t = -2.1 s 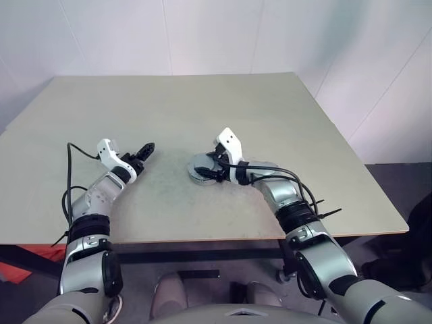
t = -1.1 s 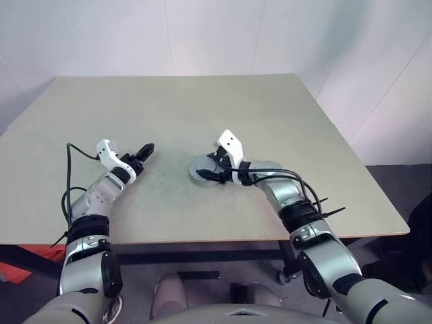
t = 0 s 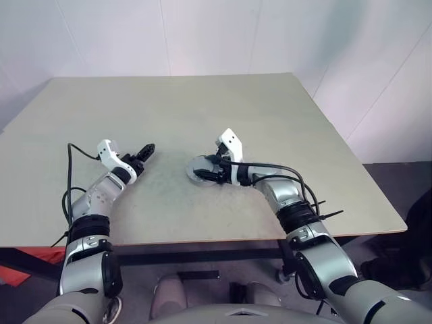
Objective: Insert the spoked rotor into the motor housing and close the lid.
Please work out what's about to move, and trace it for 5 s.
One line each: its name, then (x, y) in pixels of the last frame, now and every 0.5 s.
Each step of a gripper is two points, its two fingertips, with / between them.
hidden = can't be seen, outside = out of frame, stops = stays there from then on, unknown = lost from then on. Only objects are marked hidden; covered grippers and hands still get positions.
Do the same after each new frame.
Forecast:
left gripper: (154, 144)/(153, 148) (155, 145)/(153, 148) (155, 146)/(154, 149) (155, 146)/(154, 149) (155, 146)/(154, 150) (155, 147)/(154, 151) (158, 147)/(157, 150) (175, 146)/(173, 150) (190, 152)/(189, 156) (194, 161)/(193, 164) (195, 163)/(194, 166)
right gripper: (193, 171)/(204, 157) (193, 167)/(205, 154) (194, 167)/(205, 154) (195, 168)/(206, 154) (195, 168)/(207, 154) (196, 168)/(207, 154) (196, 168)/(208, 155) (196, 170)/(207, 155) (196, 170)/(207, 156) (197, 171)/(209, 156) (203, 170)/(217, 157)

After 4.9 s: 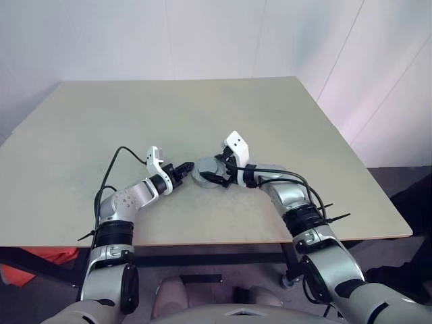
gray round lid: (208, 169) (211, 170) (211, 171) (206, 168) (204, 164) (203, 160) (203, 146) (200, 134) (196, 132) (192, 129) (192, 129)
gray motor housing: (209, 174) (211, 176) (212, 176) (206, 173) (204, 169) (203, 165) (203, 150) (201, 138) (196, 136) (192, 134) (192, 134)
left gripper: (194, 163)/(193, 166) (197, 163)/(196, 167) (198, 164)/(196, 167) (193, 165)/(192, 168) (192, 164)/(191, 168) (189, 158)/(188, 163) (178, 148)/(177, 153) (168, 135)/(168, 143) (174, 131)/(178, 148) (182, 119)/(186, 144) (184, 125)/(185, 140)
right gripper: (199, 173)/(214, 157) (217, 157)/(229, 157) (223, 171)/(233, 182) (205, 166)/(219, 179) (206, 161)/(215, 172) (205, 156)/(214, 167) (207, 141)/(213, 154) (206, 129)/(211, 144) (202, 126)/(207, 142) (196, 122)/(203, 140) (197, 122)/(203, 140)

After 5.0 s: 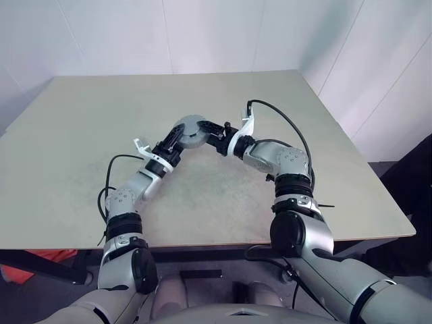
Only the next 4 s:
gray round lid: (192, 129) (192, 138) (142, 144) (120, 146) (109, 146) stops
gray motor housing: (192, 134) (192, 142) (142, 147) (122, 149) (110, 148) (113, 148) (109, 151) stops
left gripper: (184, 125)/(185, 140) (186, 134)/(186, 146) (134, 134)/(138, 149) (102, 122)/(107, 142) (93, 106)/(94, 124) (145, 108)/(138, 116) (208, 146)/(189, 136) (210, 157)/(192, 144) (213, 165)/(194, 153)
right gripper: (197, 122)/(203, 140) (204, 112)/(213, 129) (208, 116)/(219, 132) (202, 121)/(213, 136) (205, 116)/(217, 132) (226, 109)/(241, 122) (253, 137)/(271, 128) (254, 143)/(270, 130) (252, 148)/(269, 134)

